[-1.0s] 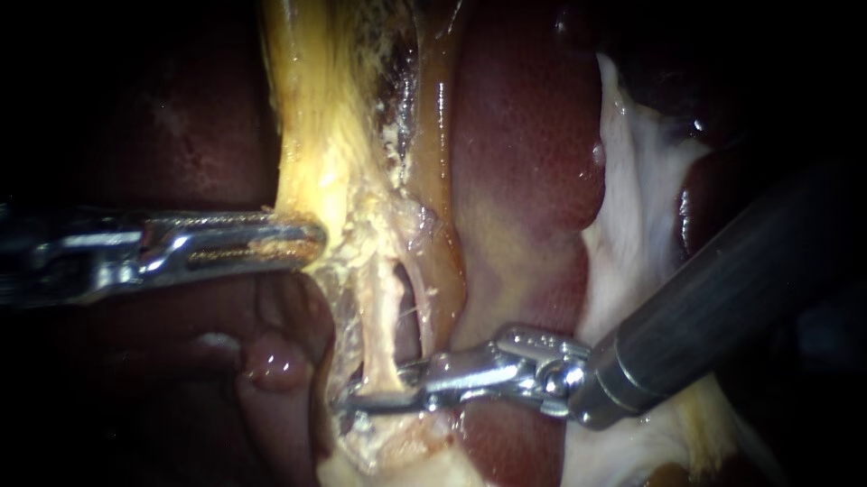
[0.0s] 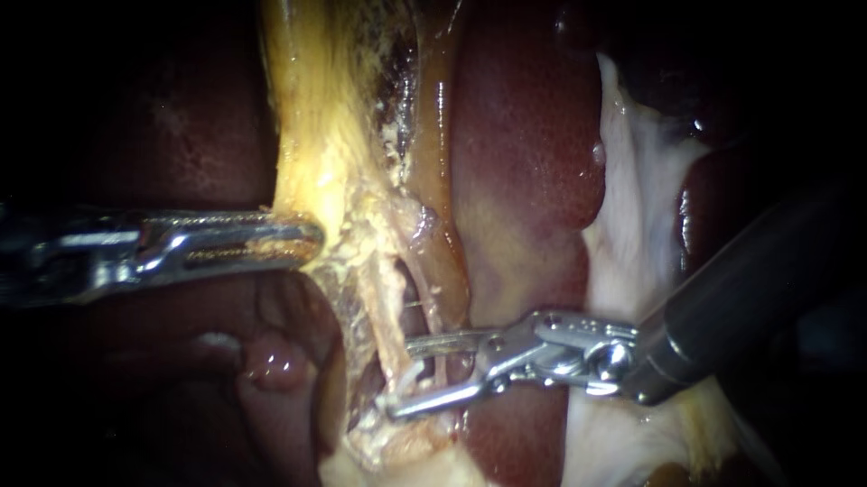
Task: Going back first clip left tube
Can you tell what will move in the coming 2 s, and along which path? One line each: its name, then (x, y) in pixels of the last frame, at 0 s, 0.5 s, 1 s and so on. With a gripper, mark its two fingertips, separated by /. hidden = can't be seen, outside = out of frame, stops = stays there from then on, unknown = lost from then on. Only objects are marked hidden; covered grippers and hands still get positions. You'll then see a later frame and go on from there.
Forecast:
yellow gallbladder tissue with tubes: (358, 189) (358, 189) (358, 189) (375, 188) (393, 187)
left gripper: (324, 231)/(321, 253) (324, 231)/(321, 252) (326, 227)/(323, 247) (352, 220)/(349, 241) (377, 214)/(374, 235)
right gripper: (383, 348)/(383, 411) (429, 310)/(443, 388) (480, 257)/(489, 348) (494, 240)/(503, 334) (497, 234)/(508, 329)

